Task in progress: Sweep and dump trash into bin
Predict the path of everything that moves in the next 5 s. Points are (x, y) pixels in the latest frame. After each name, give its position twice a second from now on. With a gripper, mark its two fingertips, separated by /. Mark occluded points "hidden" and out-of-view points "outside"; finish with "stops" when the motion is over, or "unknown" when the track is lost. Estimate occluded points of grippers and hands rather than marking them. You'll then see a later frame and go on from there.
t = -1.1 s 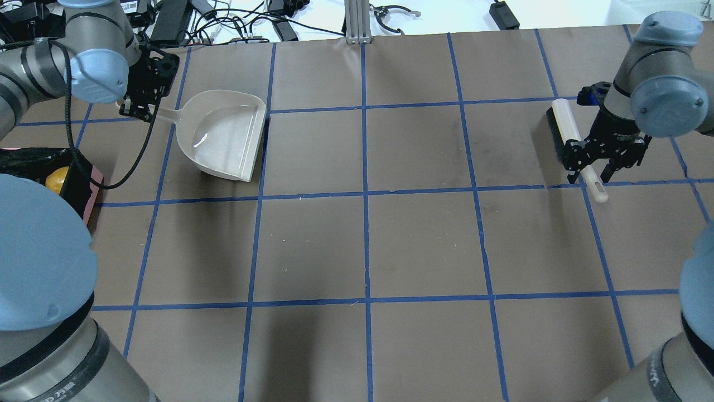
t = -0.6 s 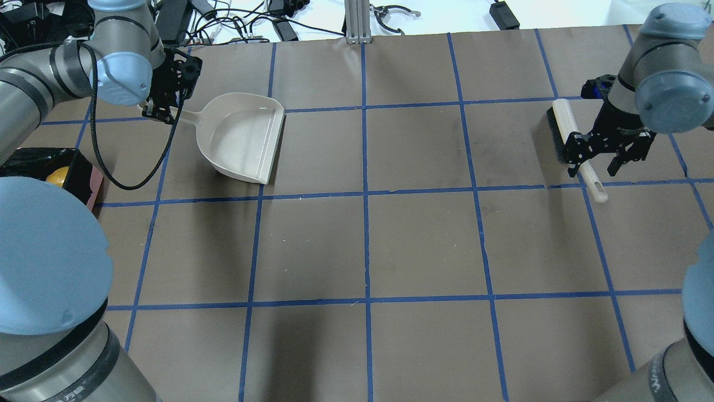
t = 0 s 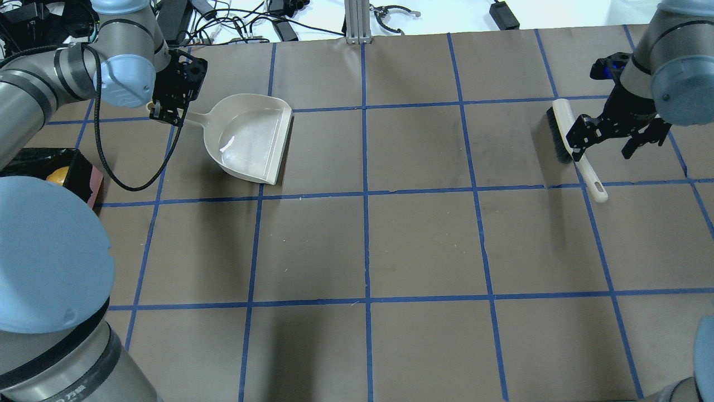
robot's left gripper: (185, 116)/(181, 127) (192, 119)/(188, 130) (196, 121)/(193, 132) (197, 121)/(193, 133) (193, 103)/(183, 134) (194, 79)/(199, 114) (198, 69)/(230, 98) (182, 95)/(234, 100) (183, 146)/(240, 144) (181, 156)/(240, 154) (180, 158)/(238, 157)
robot's right gripper: (571, 152)/(618, 148) (528, 135)/(581, 130) (497, 136)/(554, 129) (493, 137)/(551, 129) (493, 140)/(551, 132) (485, 145)/(543, 139) (486, 149)/(544, 143) (488, 147)/(547, 141) stops

